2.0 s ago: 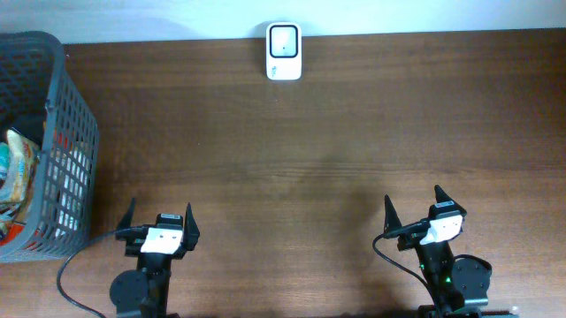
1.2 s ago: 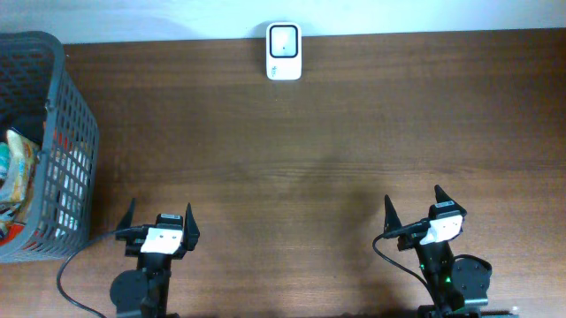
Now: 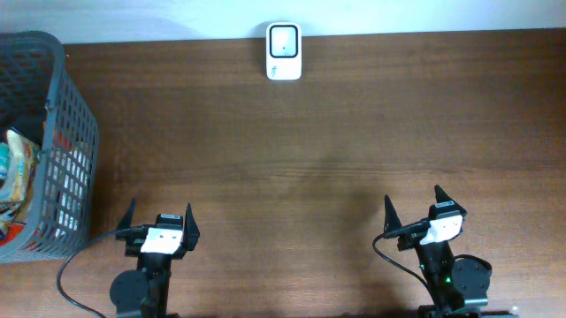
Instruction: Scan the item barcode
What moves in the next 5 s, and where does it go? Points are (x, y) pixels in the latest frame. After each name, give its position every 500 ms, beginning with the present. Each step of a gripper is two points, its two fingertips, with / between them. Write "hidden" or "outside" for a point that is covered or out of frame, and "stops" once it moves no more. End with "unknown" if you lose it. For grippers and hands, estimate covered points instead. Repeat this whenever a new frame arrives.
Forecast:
pale yellow snack bag: (18, 168) (18, 168) (18, 168) (18, 168) hidden hidden hidden (48, 161) (138, 141) (228, 121) (264, 146)
robot's left gripper: (137, 200)/(186, 206) (137, 200)/(186, 206) (145, 197)/(195, 206) (142, 156)/(195, 178) (123, 65)/(176, 87) outside/(21, 101) (1, 153)/(44, 140) (22, 155)/(24, 155) outside (237, 93)/(237, 93) (291, 137)/(305, 148)

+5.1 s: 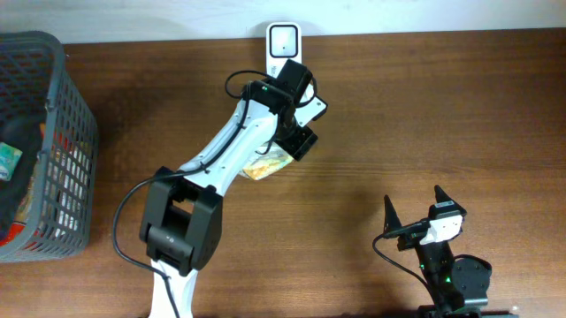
pale yellow snack bag: (269, 154) (276, 168) stops
orange-ended spaghetti pack: (28, 189) (28, 189) (28, 189) (28, 189) (28, 189) (28, 189) (31, 185) (26, 170) (15, 148) (13, 122) (99, 135)
robot's left gripper: (286, 133)/(308, 152) (168, 46)/(214, 60) outside/(47, 84) outside (5, 186)/(38, 171) (34, 207)/(63, 193) (46, 200)/(47, 200) (41, 195)/(42, 195) (18, 157)/(18, 157) (17, 130)/(17, 130) (71, 83)/(71, 83)

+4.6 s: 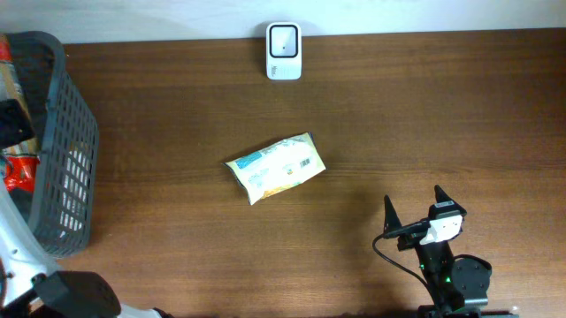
orange-ended spaghetti pack: (11, 114) (131, 143) (251, 172) (284, 180) stops
white tube with gold cap: hidden hidden (76, 185) (76, 185) (76, 185) (76, 185) (80, 185) (82, 185) (105, 178) (207, 157) (223, 160)
robot's left gripper: (10, 123)/(10, 123) (121, 101)/(121, 101) (256, 175)/(256, 175) (282, 188)/(282, 188) (214, 102)/(261, 109) outside/(33, 129) (38, 202)/(70, 179) (80, 201)/(97, 191) (37, 149)/(40, 148) (210, 149)/(213, 149) (159, 93)/(208, 89)

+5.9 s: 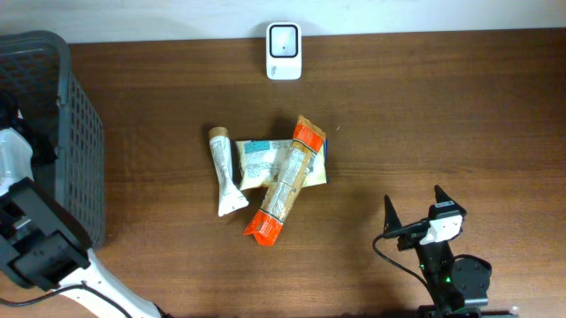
small teal tissue pack: hidden hidden hidden (240, 145) (243, 132) stops
robot's left gripper: outside/(40, 160) (20, 171)/(20, 171) (46, 75)/(46, 75) (227, 146)/(248, 149) (206, 115)/(238, 121) (164, 119)/(197, 120) (98, 71)/(146, 68) outside/(16, 82) (66, 80)/(96, 75) (134, 133)/(134, 133) (100, 140)/(100, 140)

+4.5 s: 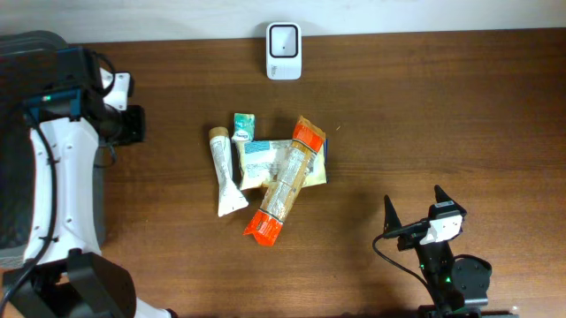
grey plastic basket: (44, 148) (34, 150) (21, 152) (16, 152) stops
robot's left gripper: (134, 133)/(134, 133) (100, 140)/(100, 140) (97, 130)/(97, 130) (118, 107)/(166, 110) (102, 110)/(152, 111) stops
robot's right gripper: (388, 197)/(434, 187) (388, 197)/(434, 187) (388, 197)/(434, 187) (388, 197)/(434, 187) (388, 197)/(434, 187) (388, 197)/(434, 187) (387, 197)/(433, 186) (376, 199)/(418, 182) (373, 180)/(414, 165) (371, 179)/(412, 165) (372, 171)/(413, 158)

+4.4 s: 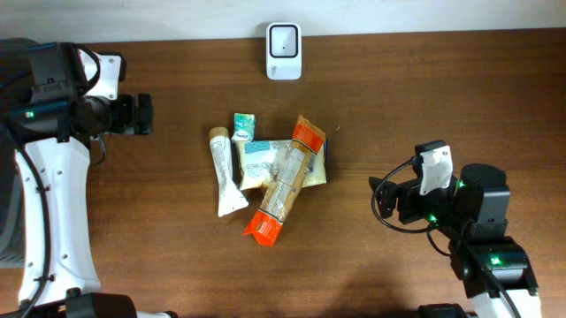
orange-ended spaghetti pack: (287, 181) (287, 181) (287, 181) (287, 181) (287, 181) (287, 181) (287, 181) (287, 181) (291, 184) (332, 162) (355, 161)
robot's right gripper: (371, 179)/(411, 166) (372, 172)/(413, 159) (371, 156)/(412, 145) (357, 153)/(388, 147) (362, 141)/(395, 135) (336, 143)/(361, 139) (281, 168)/(312, 165) (277, 184)/(308, 183) (291, 182)/(292, 182) (356, 151)/(357, 151) (339, 160)/(363, 158)

